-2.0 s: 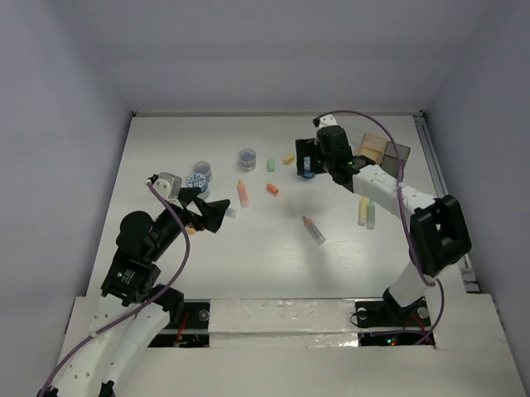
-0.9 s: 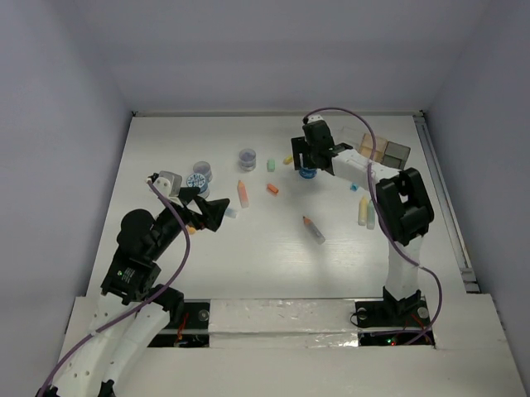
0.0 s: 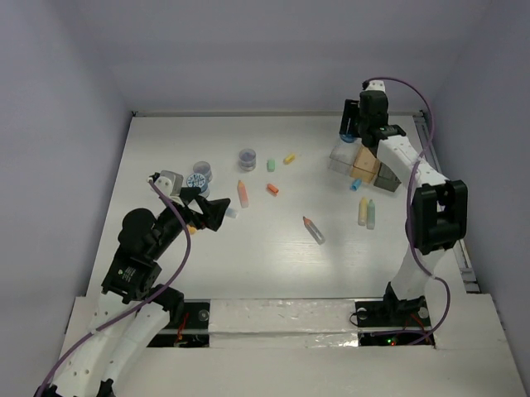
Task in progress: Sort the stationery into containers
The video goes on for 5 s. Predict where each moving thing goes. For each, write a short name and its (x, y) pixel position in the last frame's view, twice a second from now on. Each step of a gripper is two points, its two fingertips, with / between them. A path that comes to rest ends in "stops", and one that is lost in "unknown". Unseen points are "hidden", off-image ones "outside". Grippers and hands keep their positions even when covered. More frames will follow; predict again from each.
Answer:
blue jar with patterned lid: (349, 131) (349, 134) (349, 140) (347, 142) (347, 143) (347, 143) (347, 143) (347, 143) hidden hidden hidden
blue jar with patterned lid: (197, 185) (197, 185) (197, 185) (197, 185) (197, 185) (197, 185) hidden (270, 136) (345, 148) (344, 152) (343, 155)
robot's left gripper: (201, 187)/(229, 198) (201, 187)/(229, 198) (201, 187)/(229, 198) (195, 186)/(225, 194) (146, 190)/(177, 177) (147, 190)/(177, 178) (152, 189)/(183, 178) (156, 187)/(187, 179) stops
robot's right gripper: (343, 124)/(361, 126) (345, 127)/(363, 128) (344, 131)/(365, 133) (307, 129)/(332, 126) (199, 187)/(217, 171) (192, 194)/(211, 180) (189, 192)/(203, 182) (246, 148)/(264, 141) (340, 139)/(359, 141) (337, 145)/(355, 146) (338, 146)/(356, 148)

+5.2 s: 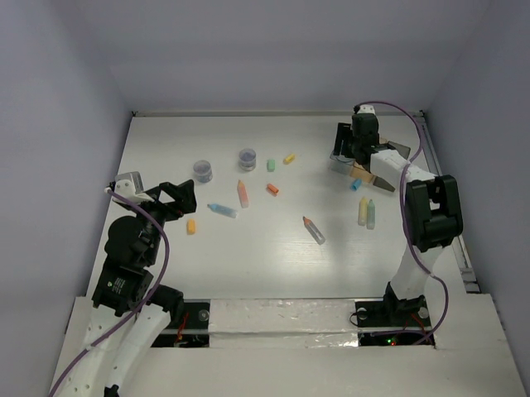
small clear jar of clips: (247, 160) (247, 160) (247, 160) (247, 160) hidden hidden (369, 147) (370, 152) stops
robot's right gripper: (339, 146)/(357, 148) (336, 144)/(360, 146) (251, 151)/(274, 143) (238, 160)/(258, 153) (244, 156)/(258, 151) (363, 111)/(380, 116) (365, 140)/(381, 144) (367, 139)/(388, 146) (309, 131)/(333, 131) (202, 173)/(221, 161) (195, 179)/(215, 170)

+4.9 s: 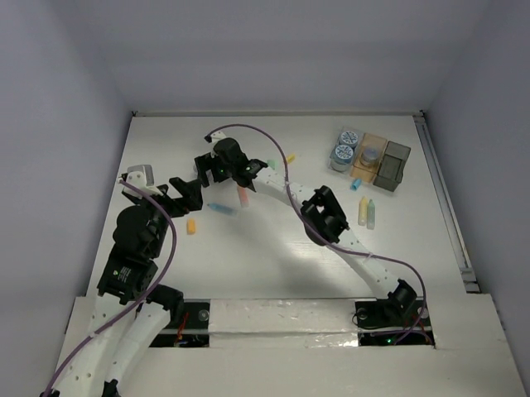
small clear jar of clips: (202, 171) (202, 171) hidden hidden (368, 158) (367, 162) stops
robot's left gripper: (167, 184)/(199, 179) (168, 184)/(200, 179) (168, 184)/(199, 180) (170, 184)/(202, 181) (173, 184)/(204, 182) (173, 185)/(205, 183) (173, 185)/(205, 183) (174, 185)/(205, 183) (186, 186)/(216, 185) (192, 187)/(221, 188) (195, 188)/(223, 190)
robot's right gripper: (197, 180)/(217, 171) (195, 172)/(208, 166) (212, 162)/(227, 157) (353, 127)/(370, 132) (363, 148)/(379, 154) (360, 152)/(376, 157) (358, 152)/(377, 159) (343, 142)/(367, 148) (308, 222)/(329, 219) (302, 227)/(320, 223) (309, 224)/(314, 222)

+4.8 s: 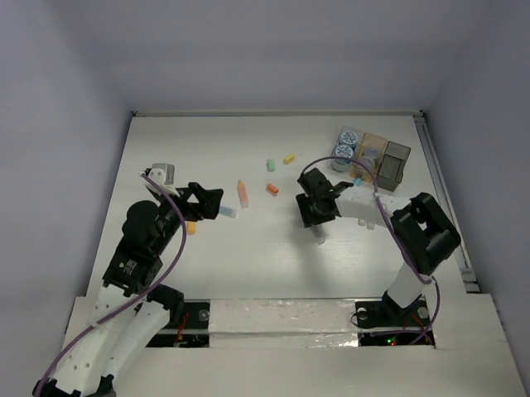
grey highlighter with orange tip: (316, 229) (303, 218) (273, 207) (242, 196) (224, 189) (226, 190) (228, 192) (229, 192) (235, 193) (241, 194) (245, 192)
dark orange highlighter cap: (272, 189) (272, 189) hidden hidden hidden (272, 189) (272, 189) (272, 189) (272, 178) (268, 166) (261, 152)
robot's left gripper: (194, 187)/(222, 189) (208, 190)/(233, 194) (223, 195)/(241, 199) (227, 196)/(234, 198) (227, 196)/(230, 197) (232, 197)/(234, 199) (236, 198)/(238, 200) (236, 197)/(238, 199) (239, 198)/(241, 200) (251, 201)/(252, 202) (257, 200)/(258, 201)
robot's right gripper: (305, 225)/(317, 222) (296, 212)/(302, 211) (236, 183)/(241, 181) (218, 182)/(223, 181) (225, 181)/(237, 177) (261, 169)/(269, 165) (264, 188)/(276, 179) (266, 192)/(273, 185) (269, 187)/(272, 184) (263, 154)/(266, 152) (257, 146)/(257, 144)

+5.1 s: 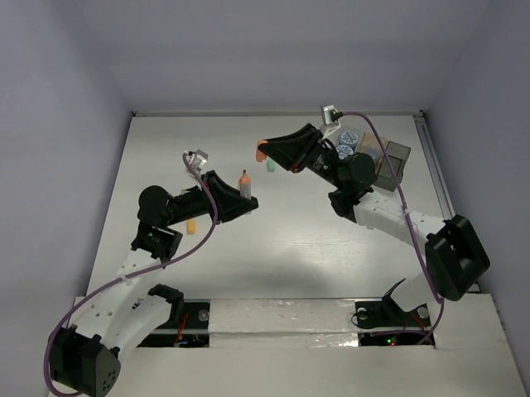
dark orange highlighter cap: (261, 151) (251, 156) (245, 160) (244, 170) (245, 174) (246, 179) (250, 179) (247, 180) (257, 179) (268, 179) (276, 183)
robot's left gripper: (257, 200)/(258, 201) (258, 199)/(259, 201) (259, 201)/(259, 203) (259, 201)/(259, 203) (258, 202)/(258, 204) (257, 207)/(257, 209) (256, 206)/(256, 209) (262, 210)/(262, 212) (262, 205)/(262, 207) (262, 198)/(262, 200) (269, 210)/(269, 212)
robot's right gripper: (259, 144)/(259, 142) (245, 153)/(244, 150) (243, 154)/(241, 152) (242, 163)/(240, 161) (242, 171)/(240, 169) (244, 178)/(241, 176) (247, 179)/(245, 175) (239, 190)/(239, 187) (261, 199)/(262, 196) (257, 189)/(258, 187) (238, 195)/(241, 190)

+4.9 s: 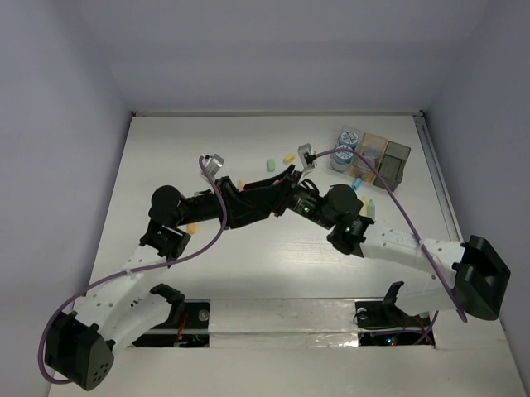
grey highlighter with orange tip: hidden (265, 204) (363, 168) (398, 163) (393, 165) hidden (398, 169) stops
dark orange highlighter cap: (276, 183) hidden hidden hidden (393, 157) hidden (401, 160) stops
yellow highlighter: (363, 211) (363, 211) (363, 211) (363, 211) (363, 211) (363, 211) (363, 211) (363, 211) (363, 211) (353, 205) (318, 198)
robot's left gripper: (269, 210)/(269, 212) (265, 202)/(269, 218) (245, 199)/(261, 217) (238, 203)/(257, 222) (235, 202)/(256, 220) (234, 201)/(255, 219) (229, 198)/(251, 214) (228, 199)/(251, 214) (228, 199)/(251, 214) (229, 199)/(251, 214) (237, 203)/(258, 218)
robot's right gripper: (239, 195)/(242, 190) (247, 189)/(248, 187) (361, 143)/(364, 145) (401, 150)/(405, 152) (394, 148)/(408, 153) (375, 156)/(383, 159) (351, 207)/(364, 211) (353, 204)/(366, 207) (355, 206)/(367, 208) (351, 205)/(362, 207) (341, 199)/(346, 200)

